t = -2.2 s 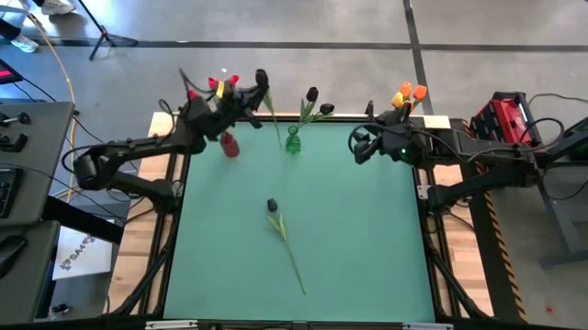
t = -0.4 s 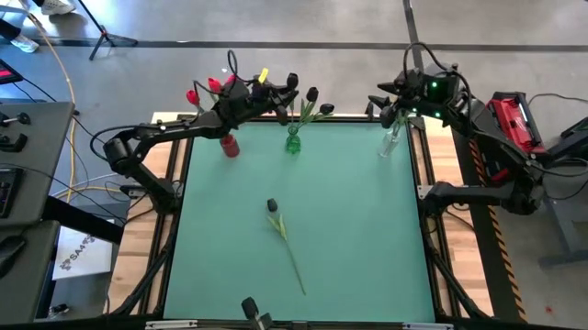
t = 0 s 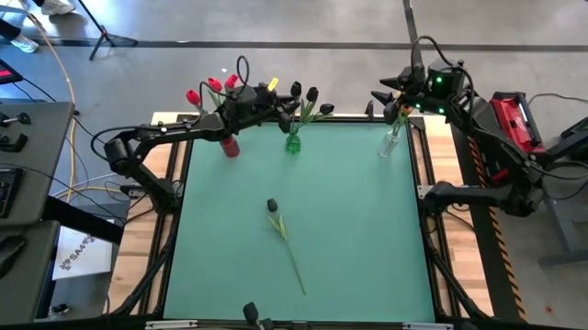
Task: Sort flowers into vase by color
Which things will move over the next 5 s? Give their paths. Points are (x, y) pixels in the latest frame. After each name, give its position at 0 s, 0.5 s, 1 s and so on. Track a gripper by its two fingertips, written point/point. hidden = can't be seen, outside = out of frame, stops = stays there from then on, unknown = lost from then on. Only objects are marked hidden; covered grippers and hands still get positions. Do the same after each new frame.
robot's left gripper: (295, 99)/(299, 104) (281, 91)/(288, 97) (278, 120)/(285, 126) (275, 156)/(283, 160) (274, 182)/(283, 183) (275, 189)/(285, 190) (274, 197)/(284, 197) (274, 207)/(283, 205) (275, 210)/(284, 207) (278, 219)/(287, 217) (273, 220)/(279, 219)
robot's right gripper: (372, 93)/(380, 83) (372, 93)/(379, 83) (372, 94)/(380, 84) (372, 94)/(380, 84) (371, 95)/(378, 85) (371, 98)/(379, 88) (370, 101)/(377, 92) (370, 104)/(377, 95) (370, 102)/(377, 94) (366, 104)/(373, 96) (367, 105)/(373, 97)

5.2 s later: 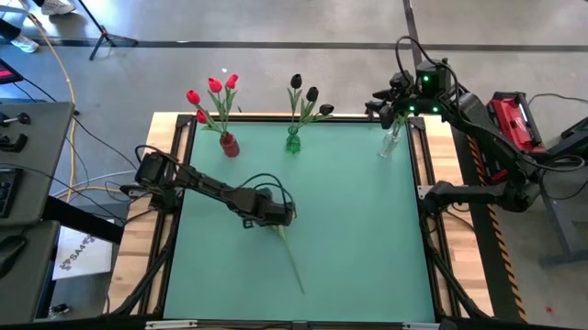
black tulip: (285, 239) (280, 242) (277, 239) (281, 215) (286, 191) (295, 135) (293, 103) (293, 98) (297, 106) (299, 110) (300, 111)
robot's left gripper: (271, 219)/(276, 218) (271, 214)/(271, 214) (277, 219)/(277, 219) (290, 210)/(290, 210) (289, 178)/(289, 178) (304, 113)/(304, 113) (295, 79)/(295, 79) (296, 80)/(296, 80) (302, 91)/(302, 91) (294, 99)/(300, 104) (289, 100)/(296, 105)
robot's right gripper: (366, 105)/(372, 97) (365, 99)/(372, 92) (363, 101)/(369, 94) (359, 107)/(365, 98) (359, 112)/(364, 103) (357, 123)/(362, 115) (357, 129)/(363, 120) (358, 126)/(364, 119) (356, 124)/(363, 117) (356, 125)/(363, 117) (352, 127)/(358, 119)

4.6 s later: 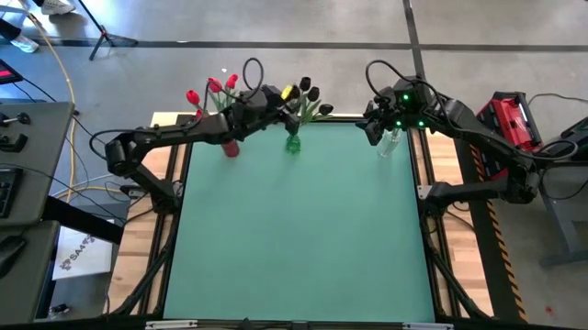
robot's left gripper: (293, 98)/(299, 103) (287, 102)/(294, 108) (272, 132)/(274, 135) (253, 161)/(253, 161) (238, 174)/(238, 174) (241, 196)/(241, 196) (238, 191)/(238, 191) (230, 187)/(230, 187) (230, 190)/(230, 190) stops
robot's right gripper: (356, 125)/(363, 117) (348, 130)/(354, 122) (342, 134)/(343, 131) (331, 154)/(331, 154) (359, 167)/(359, 167) (360, 178)/(360, 178) (374, 177)/(374, 177) (381, 180)/(381, 180) (379, 183)/(379, 183) (375, 185)/(375, 185) (374, 188)/(374, 188)

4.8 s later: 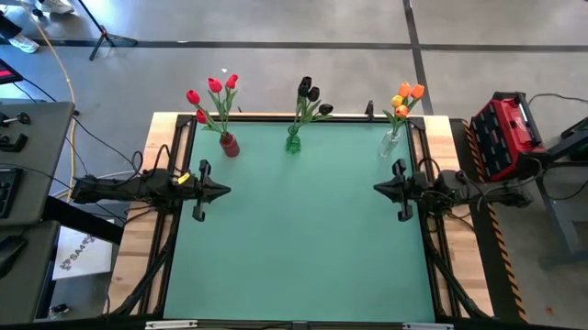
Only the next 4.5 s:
robot's right gripper: (374, 187)/(374, 187) (373, 190)/(373, 190) (371, 200)/(371, 200) stops

